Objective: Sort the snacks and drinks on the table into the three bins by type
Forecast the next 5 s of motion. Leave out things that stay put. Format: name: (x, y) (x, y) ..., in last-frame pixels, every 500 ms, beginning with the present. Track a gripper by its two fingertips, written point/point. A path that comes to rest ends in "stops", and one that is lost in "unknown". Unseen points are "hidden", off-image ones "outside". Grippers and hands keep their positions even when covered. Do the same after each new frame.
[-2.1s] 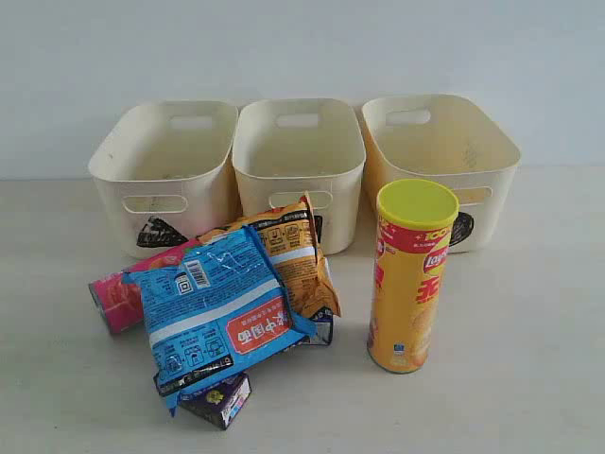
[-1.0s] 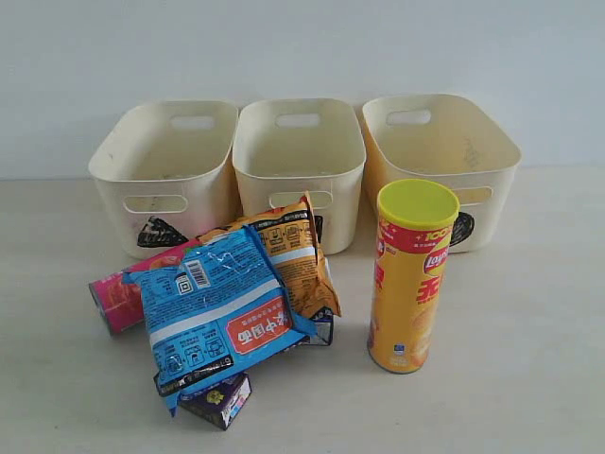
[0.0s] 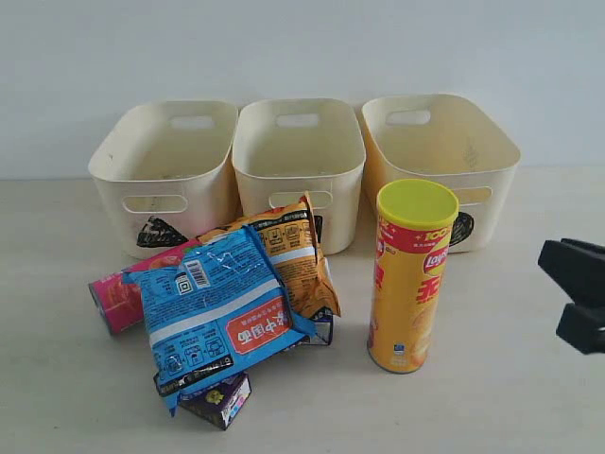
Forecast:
yellow chips can: (408, 277) (408, 277) (408, 277) (405, 271) (374, 130) (249, 66) (204, 75) (202, 86) (131, 159) (149, 155) (136, 158)
robot's right gripper: (548, 249)/(559, 248) (469, 284)/(546, 262) (403, 298)/(455, 275) (384, 262)/(433, 239) (355, 135)/(410, 107) (212, 32)/(266, 13) (175, 54)/(222, 39) (171, 74)/(226, 54) (175, 52)/(244, 32) (217, 74)/(217, 74) (206, 88)/(206, 87)

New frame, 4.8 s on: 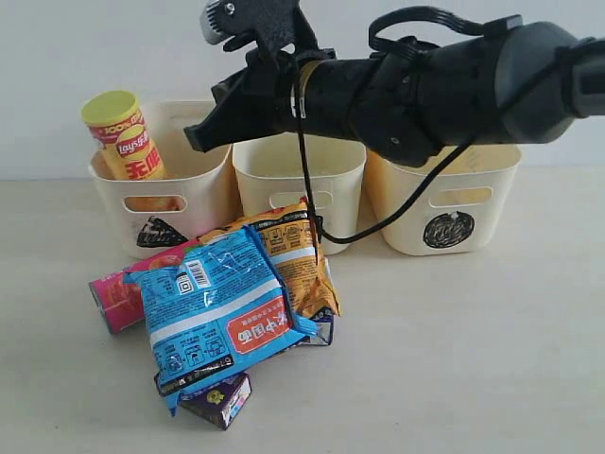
blue noodle packet: (216, 311) (216, 311) (216, 311) (216, 311) (216, 311) (216, 311) (213, 313) (227, 308) (264, 341) (288, 373) (288, 373)
robot's right gripper: (219, 92)/(219, 92) (192, 71)/(193, 71) (236, 117)/(236, 117) (293, 201)/(293, 201) (263, 309)/(299, 296) (257, 310)/(313, 296) (251, 320)/(291, 312) (269, 306)/(269, 306) (285, 245)/(285, 245) (311, 283)/(363, 264) (326, 310)/(390, 285)

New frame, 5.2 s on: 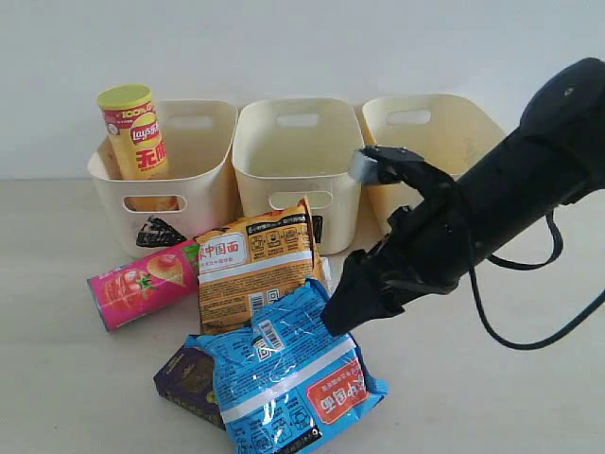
blue noodle packet: (288, 373) (288, 373) (281, 385) (276, 395) (276, 394) (287, 357) (344, 201) (446, 110) (466, 113) (448, 174) (443, 183)
orange noodle packet: (259, 270) (259, 270) (258, 278) (257, 285) stops
robot's right gripper: (325, 324)/(372, 304) (305, 326)/(337, 308) (295, 334)/(316, 318) (298, 355)/(322, 335) (297, 398)/(307, 386) (304, 365)/(309, 358) (375, 192)/(384, 192) (494, 101)/(508, 108) (484, 105)/(498, 111) (464, 88)/(514, 111) (423, 85)/(423, 85)

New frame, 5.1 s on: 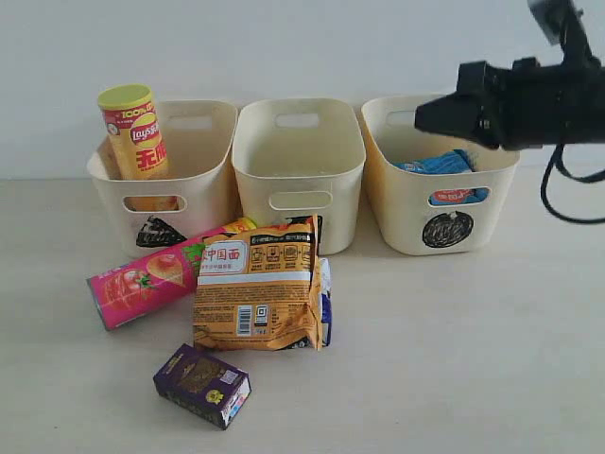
orange noodle packet: (257, 286) (257, 286) (257, 286) (255, 285) (252, 285) (252, 285) (242, 286) (241, 260) (279, 184) (372, 120) (470, 107)
pink chips can: (175, 275) (175, 275) (175, 275) (175, 275) (175, 275) (175, 275) (174, 274) (174, 274) (178, 280) (182, 287) (182, 287)
robot's right gripper: (414, 120)/(414, 120) (345, 235)/(349, 235) (291, 265)/(335, 268) (270, 263)/(312, 258) (255, 264)/(300, 249) (245, 275)/(289, 259) (243, 270)/(267, 262) (238, 243)/(258, 236) (246, 166)/(268, 160) (415, 47)/(435, 57) (488, 72)/(505, 84)

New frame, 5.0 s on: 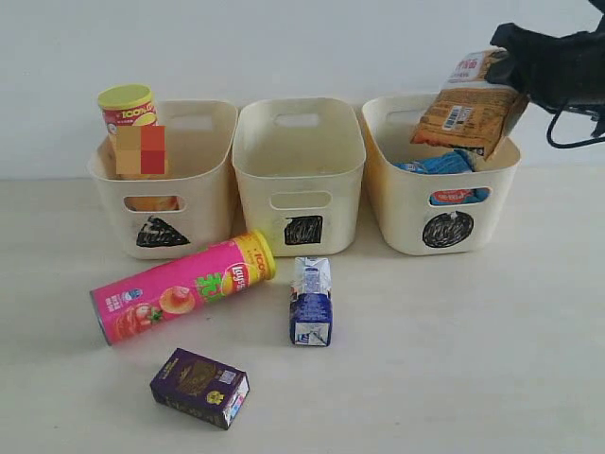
orange noodle packet: (470, 107) (464, 138) (465, 143) stops
robot's left gripper: outside outside outside outside outside outside outside outside outside (27, 217)/(30, 218) (127, 240)/(159, 282)
robot's right gripper: (488, 72)/(505, 84) (465, 80)/(493, 103) (479, 0)/(501, 12) (593, 99)/(594, 99) outside (493, 232)/(494, 232) (454, 269)/(455, 269) (452, 271)/(453, 271) stops

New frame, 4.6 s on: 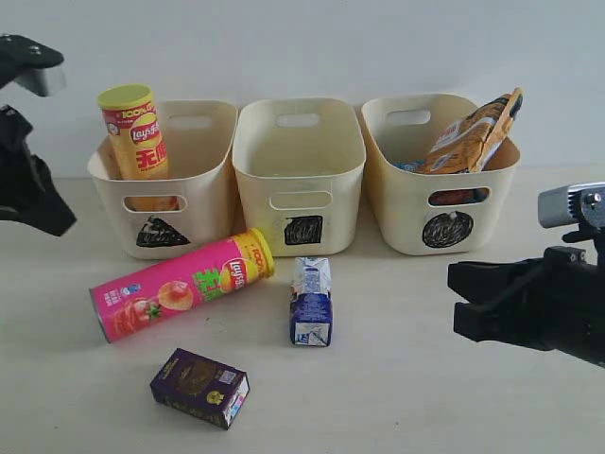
pink chips can: (181, 285) (182, 287) (182, 287) (184, 288) (157, 154) (154, 88) (167, 68) (178, 141) (184, 184) stops
robot's left gripper: (64, 225)/(67, 227) (133, 242)/(171, 291) (152, 251)/(191, 304) (166, 275)/(190, 309) (146, 216)/(173, 252) (108, 37)/(165, 38) (142, 91)/(192, 89) (131, 85)/(202, 83) (146, 49)/(150, 49) (92, 105)/(96, 105) (103, 247)/(107, 248)

